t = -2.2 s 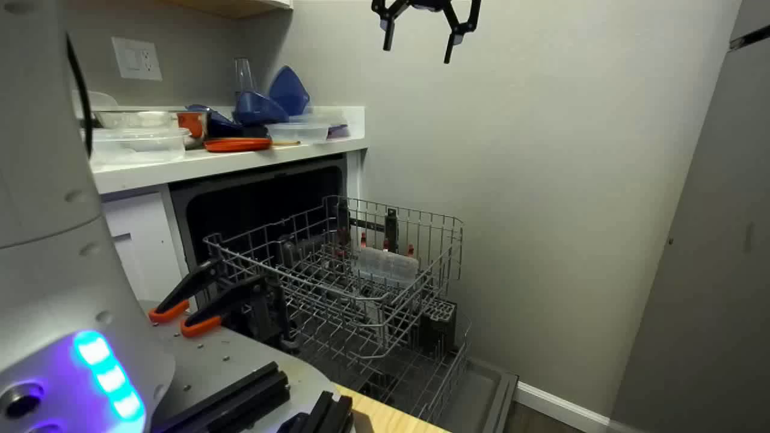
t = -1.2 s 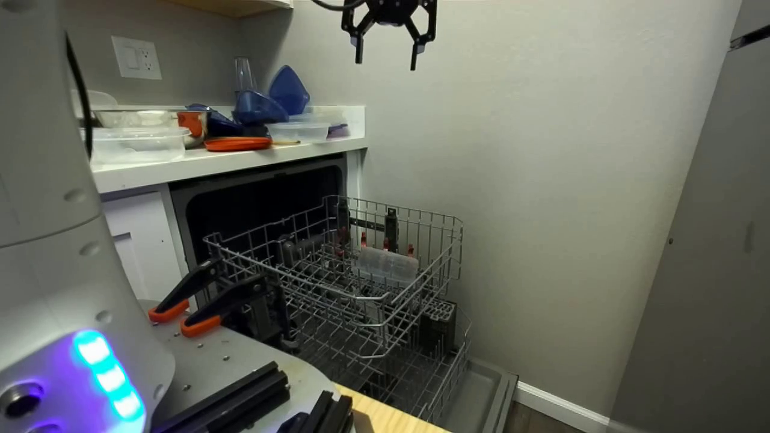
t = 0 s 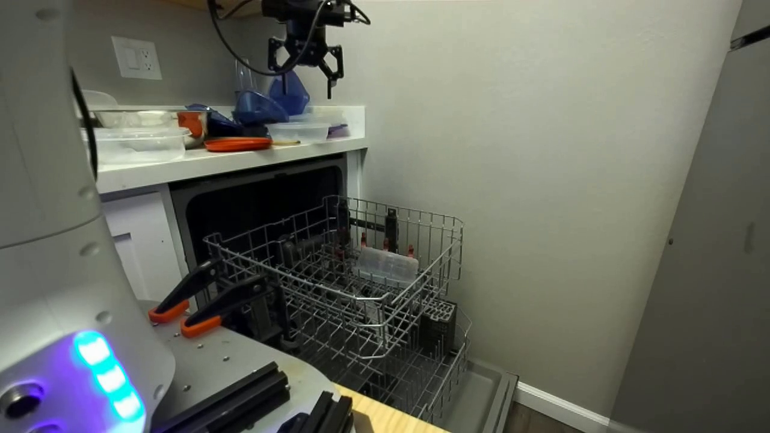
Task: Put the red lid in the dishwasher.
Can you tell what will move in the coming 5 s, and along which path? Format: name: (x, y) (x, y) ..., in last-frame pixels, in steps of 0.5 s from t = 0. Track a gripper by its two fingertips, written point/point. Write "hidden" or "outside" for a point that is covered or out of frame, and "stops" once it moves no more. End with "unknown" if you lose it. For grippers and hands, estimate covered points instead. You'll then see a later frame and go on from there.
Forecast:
gripper: (328, 99)/(288, 95) (300, 104)/(263, 92) (286, 115)/(255, 94) (286, 115)/(257, 93) (285, 115)/(256, 93) (292, 124)/(267, 98) (280, 139)/(260, 110) (275, 151)/(258, 122) (272, 147)/(262, 128) (265, 136)/(263, 132) (268, 136)/(267, 135)

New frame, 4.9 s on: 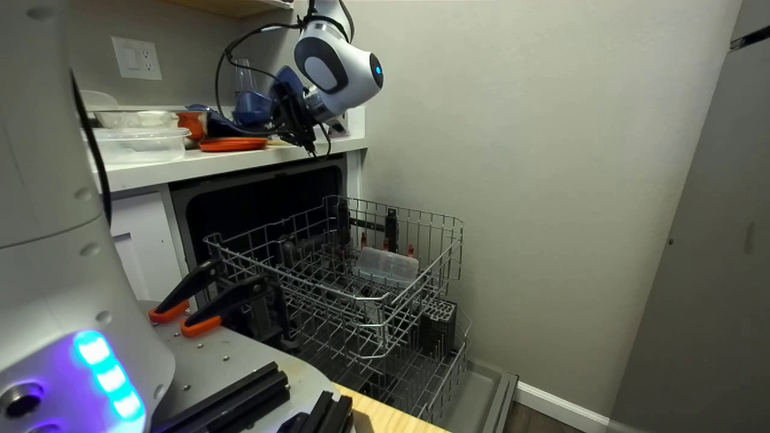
red lid: (233, 144) (233, 144) (233, 144) (232, 144) (228, 143) (227, 139) (240, 131) (267, 117) (294, 128) (321, 138) (345, 151)
gripper: (266, 135)/(266, 135) (275, 145)/(267, 130) (272, 150)/(256, 120) (258, 147)/(246, 122) (252, 140)/(248, 131) (250, 136)/(250, 135) (265, 126)/(265, 126) (292, 107)/(292, 106) (320, 108)/(320, 107) (349, 120)/(349, 119) (349, 136)/(349, 135)

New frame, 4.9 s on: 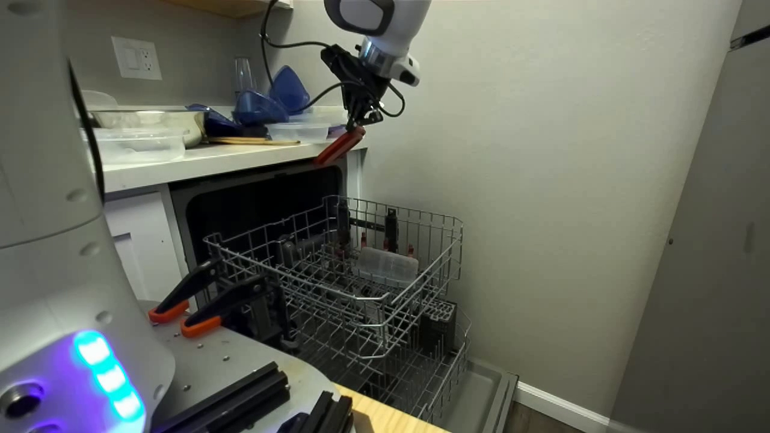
red lid: (340, 146) (357, 165) (374, 184) (383, 196) (387, 204) (391, 211) (408, 219) (427, 227) (437, 229) (433, 228) (430, 239)
gripper: (349, 131)/(349, 131) (359, 149)/(359, 149) (379, 160)/(379, 160) (391, 181)/(391, 181) (396, 188)/(396, 188) (398, 188)/(397, 188) (400, 188)/(399, 188) (431, 194)/(431, 194) (434, 207)/(433, 207) (431, 201)/(430, 201) (428, 218)/(427, 218)

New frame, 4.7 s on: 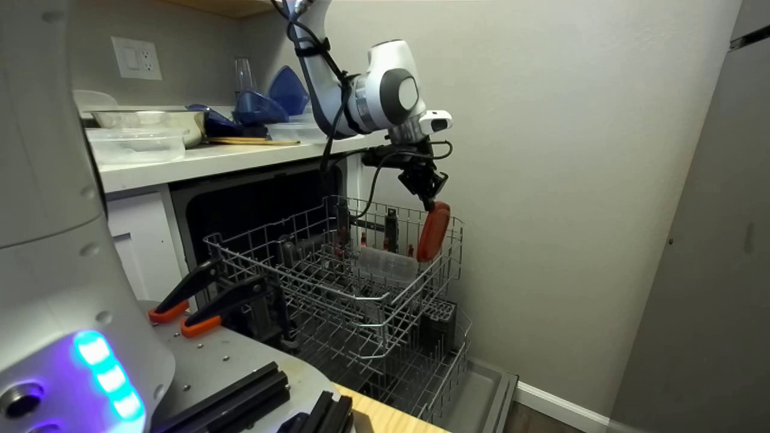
red lid: (433, 232) (428, 246) (430, 248) (434, 244) (442, 227) (441, 223) (437, 238) (436, 247) (436, 241) (432, 244) (429, 255)
gripper: (430, 210)/(430, 210) (426, 222)/(426, 222) (431, 228)/(431, 228) (432, 224)/(432, 224) (439, 199)/(438, 199) (438, 200)/(437, 200) (431, 216)/(431, 216) (432, 230)/(432, 230) (433, 216)/(432, 216) (427, 223)/(426, 223) (427, 236)/(426, 236)

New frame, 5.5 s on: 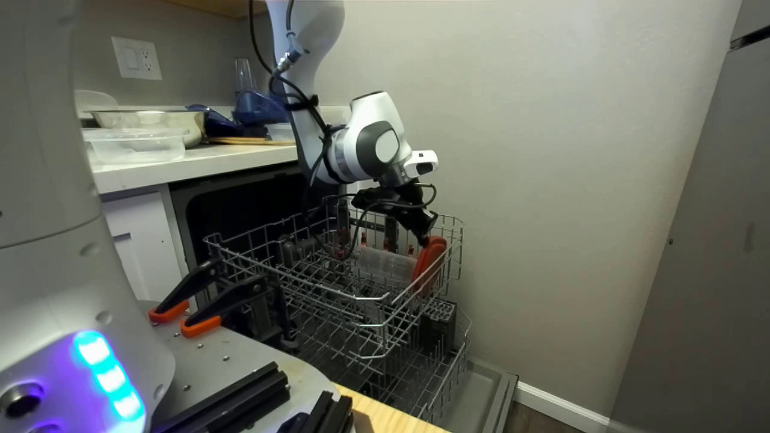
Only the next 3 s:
gripper: (424, 245)/(424, 245) (431, 244)/(423, 241) (437, 239)/(417, 233) (442, 218)/(417, 211) (440, 209)/(415, 202) (438, 203)/(413, 196) (438, 202)/(413, 195)

